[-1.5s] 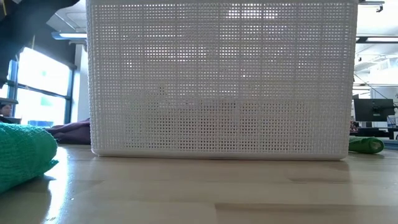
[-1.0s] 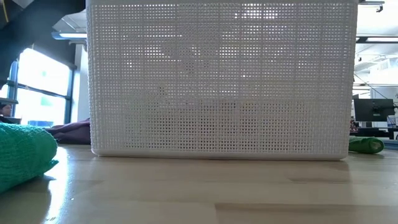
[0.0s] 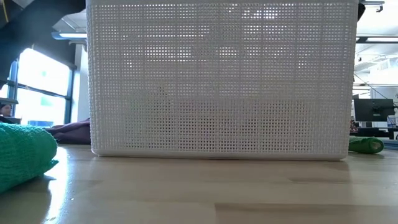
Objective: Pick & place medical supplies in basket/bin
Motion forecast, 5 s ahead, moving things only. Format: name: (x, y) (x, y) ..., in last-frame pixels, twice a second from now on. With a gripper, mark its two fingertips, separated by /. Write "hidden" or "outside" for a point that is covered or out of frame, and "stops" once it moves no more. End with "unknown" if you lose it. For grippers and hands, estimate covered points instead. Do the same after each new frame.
left gripper: (196, 65)/(215, 65) (191, 72)/(213, 72) (187, 78)/(211, 78) (183, 93)/(208, 93) (193, 95)/(218, 95) (198, 78)/(219, 78) (202, 64)/(221, 64) (200, 53)/(221, 53) outside outside outside
right gripper: (323, 47)/(342, 47) (325, 51)/(344, 51) (326, 56)/(345, 56) (326, 56)/(345, 56) (326, 56)/(345, 56) (326, 56)/(345, 56) (326, 56)/(345, 56) (333, 55)/(350, 55) (354, 52)/(366, 56) (377, 72)/(384, 73) (396, 88)/(397, 88)

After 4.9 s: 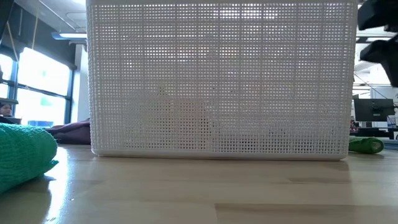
white mesh basket: (221, 77) (221, 77) (221, 77) (221, 77) (221, 77) (221, 77) (218, 77) (212, 77) (206, 77) stops
right gripper: (396, 87)/(397, 87) (396, 89)/(397, 89) (397, 91)/(397, 91) (397, 93)/(397, 93) outside outside outside outside (179, 81)/(206, 84) (169, 97)/(200, 97) (170, 99)/(201, 99)

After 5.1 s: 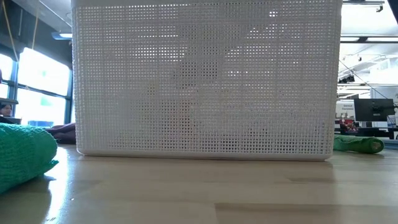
dark green bandage roll: (357, 144) (357, 144) (357, 144) (357, 144) (357, 144) (357, 144) (357, 144) (358, 132) (359, 114) hidden hidden
right gripper: (171, 98)/(202, 98) outside outside outside outside (344, 109)/(364, 114) (339, 132)/(356, 138) (345, 130)/(351, 136) (349, 111)/(355, 116) outside outside

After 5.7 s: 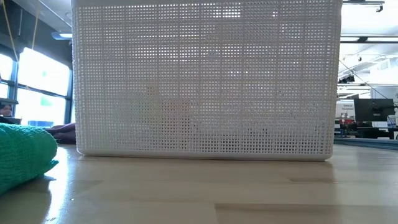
dark green bandage roll: (252, 32) (258, 57) (264, 97) (266, 113) stops
right gripper: (246, 34)/(261, 39) (248, 62)/(264, 67) outside outside outside outside outside outside outside outside (215, 72)/(235, 72)

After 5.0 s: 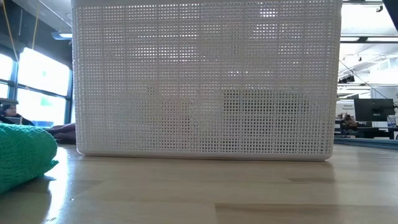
teal bandage roll: (24, 156) (24, 156) (24, 156) (24, 156) (24, 155) (26, 155) (28, 154) (54, 113) (88, 58) hidden hidden
left gripper: outside outside outside outside outside outside (0, 177)/(55, 175) (28, 138)/(83, 130) (66, 86)/(121, 70) outside outside

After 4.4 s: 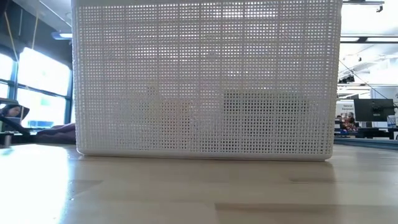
teal bandage roll: hidden hidden (229, 66) (239, 72) (243, 72) (246, 70) (246, 70) (246, 70) (248, 73) (250, 76) (254, 80)
left gripper: outside outside (211, 82)/(237, 80) (218, 87)/(246, 84) (218, 86)/(247, 82) (213, 75)/(246, 65) (206, 56)/(233, 45) outside outside outside outside

